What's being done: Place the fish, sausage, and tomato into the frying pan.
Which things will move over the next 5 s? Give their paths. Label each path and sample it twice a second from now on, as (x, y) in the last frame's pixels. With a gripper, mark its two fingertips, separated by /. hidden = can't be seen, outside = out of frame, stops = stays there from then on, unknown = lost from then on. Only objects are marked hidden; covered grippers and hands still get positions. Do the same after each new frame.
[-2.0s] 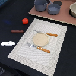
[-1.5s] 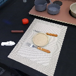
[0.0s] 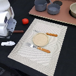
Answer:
white toy fish: (8, 44) (8, 44) (8, 44) (8, 44) (8, 44) (10, 43) (12, 42) (18, 34) (27, 20) (37, 7) (44, 4)
gripper: (8, 35)/(11, 26) (5, 41)/(7, 33) (3, 44)/(6, 36) (5, 47)/(8, 38) (6, 48)/(8, 39) (6, 46)/(7, 42) (8, 45)/(9, 42) (17, 34)/(17, 31) (27, 18)/(26, 16) (37, 8)/(35, 6) (44, 4)/(42, 3)

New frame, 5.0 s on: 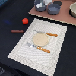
white toy fish: (44, 4) (50, 2) (51, 6) (53, 9) (53, 9) stops
gripper: (44, 4)/(42, 3) (49, 3)/(48, 1) (55, 4)/(54, 2) (58, 5)/(55, 2) (57, 1)/outside (51, 4)/outside (43, 13)/(41, 7) (36, 20)/(35, 13) (29, 26)/(30, 18) (23, 28)/(25, 21) (17, 31)/(20, 24)

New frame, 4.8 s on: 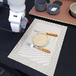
brown sausage: (17, 31) (17, 31) (17, 31) (17, 32) (19, 30) (26, 24) (35, 14) (45, 1) (49, 0) (51, 3) (53, 7)
gripper: (19, 30)/(22, 23) (16, 32)/(19, 25) (16, 34)/(19, 26) (16, 33)/(18, 28) (17, 31)/(18, 30) (25, 24)/(26, 23) (35, 13)/(35, 12) (45, 1)/outside outside outside (57, 3)/(56, 2)

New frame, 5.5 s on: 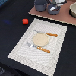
red tomato: (25, 22) (25, 22) (25, 22) (25, 22) (25, 22) (25, 22) (25, 22) (25, 22) (25, 22) (25, 22) (26, 20)
gripper: (56, 5)/(55, 3) (56, 3)/outside (51, 1)/outside (45, 2)/outside (40, 6)/(37, 1) (35, 12)/(32, 6) (28, 18)/(27, 12) (27, 19)/(26, 13) (27, 21)/(26, 15) (26, 23)/(25, 17) (26, 23)/(26, 19)

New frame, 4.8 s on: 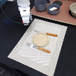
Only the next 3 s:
red tomato: (25, 21) (28, 18) (34, 9) hidden (51, 0) (51, 2) (51, 7)
gripper: (26, 23)/(25, 19) (28, 20)/(28, 16) (36, 9)/(34, 7) outside outside (55, 2)/outside (53, 6)/(51, 3)

